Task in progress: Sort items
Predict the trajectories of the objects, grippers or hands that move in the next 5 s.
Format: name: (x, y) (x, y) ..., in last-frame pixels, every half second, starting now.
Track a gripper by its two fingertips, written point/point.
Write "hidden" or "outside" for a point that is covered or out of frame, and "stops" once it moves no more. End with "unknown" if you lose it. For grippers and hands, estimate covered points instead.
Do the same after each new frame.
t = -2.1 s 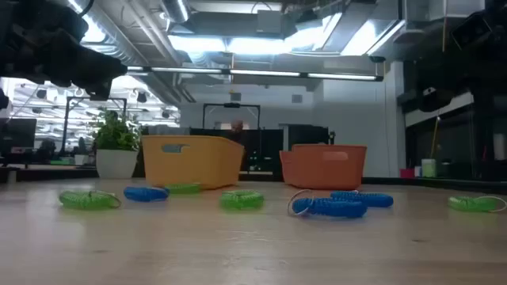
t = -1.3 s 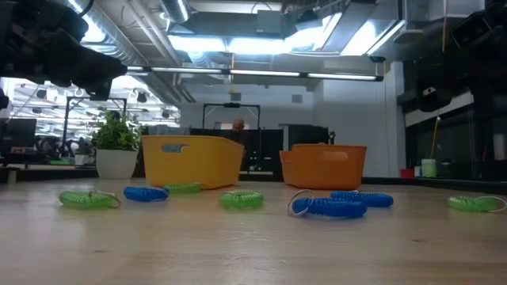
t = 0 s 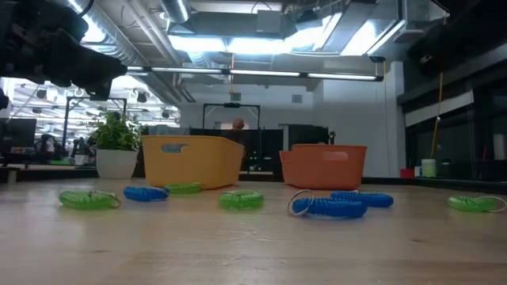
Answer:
green coil keychain: (475, 204) (475, 204) (475, 204) (475, 204) (475, 204) (476, 204) (477, 204) (477, 204) (474, 204) (467, 202) (456, 194)
robot's right gripper: (442, 38)/(422, 53) (491, 28)/(452, 49) outside/(491, 84) outside/(468, 172) (481, 204)/(450, 204) (481, 202)/(452, 199) (495, 216)/(463, 211) (491, 216)/(462, 211) (479, 214)/(458, 210) (463, 211)/(461, 211) (460, 207)/(459, 207)

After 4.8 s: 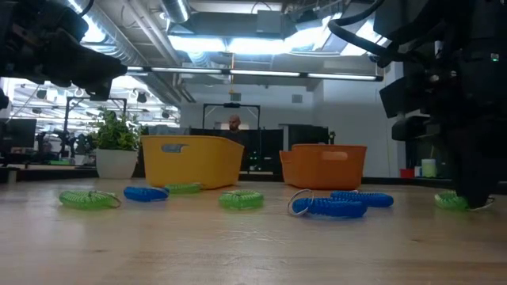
green coil keychain: (460, 201) (448, 184) (378, 104) (320, 67) (287, 72) (280, 88) (287, 97) (299, 110) (304, 116) (308, 130) (309, 135)
robot's right gripper: (461, 211)/(458, 211) (434, 174)/(434, 174) (364, 85)/(364, 85) (317, 55)/(317, 55) (280, 66)/(280, 66) (282, 84)/(282, 84) (289, 95)/(289, 95) (301, 106)/(301, 106) (303, 109)/(303, 109) (309, 129)/(309, 129) (313, 142)/(314, 142)

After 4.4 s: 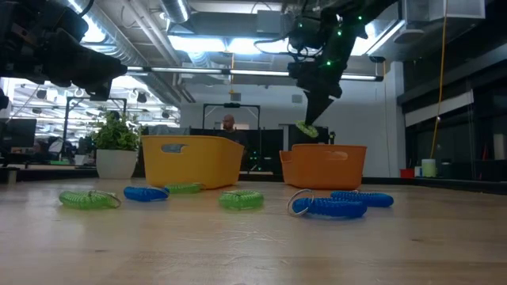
green coil keychain: (307, 129) (309, 134) (311, 139) (312, 143) (311, 143) hidden hidden hidden hidden hidden hidden
robot's right gripper: (307, 126)/(307, 126) (314, 142)/(314, 142) (313, 142)/(314, 141) (311, 141)/(312, 140) (310, 142)/(311, 141) (308, 142)/(312, 140) (303, 141)/(309, 142) (284, 109)/(290, 122) (280, 70)/(279, 94) (279, 78)/(278, 98) (303, 84)/(297, 102)

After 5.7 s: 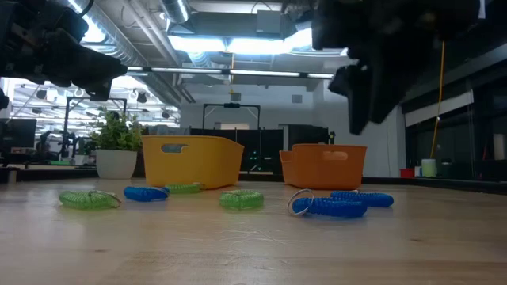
blue coil keychain: (362, 199) (366, 199) (369, 199) (369, 198) (355, 195) (333, 189) (311, 184) (268, 156) (245, 134) (229, 108) (218, 79)
robot's right gripper: (365, 131)/(347, 138) (364, 174)/(355, 173) (362, 207)/(356, 201) (358, 206)/(355, 202) (352, 204)/(351, 203) (336, 199)/(336, 198) (299, 181)/(299, 181) (262, 155)/(262, 155) (242, 133)/(242, 133) (229, 107)/(230, 107) (223, 76)/(224, 76)

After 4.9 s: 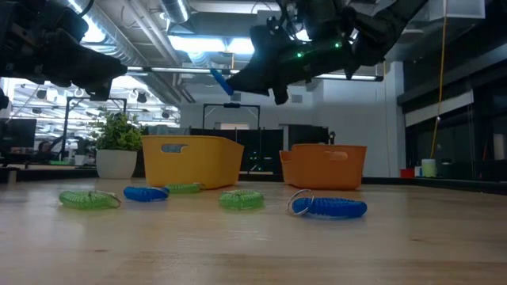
blue coil keychain: (222, 82) (203, 71) (201, 96) (199, 121) hidden hidden hidden hidden hidden hidden hidden
robot's right gripper: (224, 81)/(224, 81) (206, 72)/(206, 73) (202, 108)/(202, 108) (201, 125)/(201, 126) (200, 128)/(201, 129) (200, 129)/(206, 131) (202, 121)/(207, 125) (223, 111)/(227, 114) (252, 88)/(254, 89) (313, 114)/(312, 114) (362, 112)/(356, 112)

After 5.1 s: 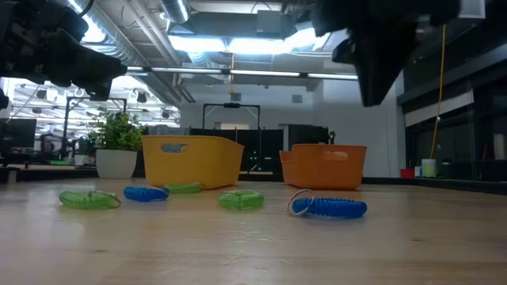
green coil keychain: hidden hidden hidden hidden hidden hidden hidden hidden hidden (475, 202) (416, 165)
robot's right gripper: (370, 105)/(363, 106) (460, 99)/(446, 103) outside outside outside outside outside outside outside (459, 211)/(458, 210) (388, 151)/(387, 151)

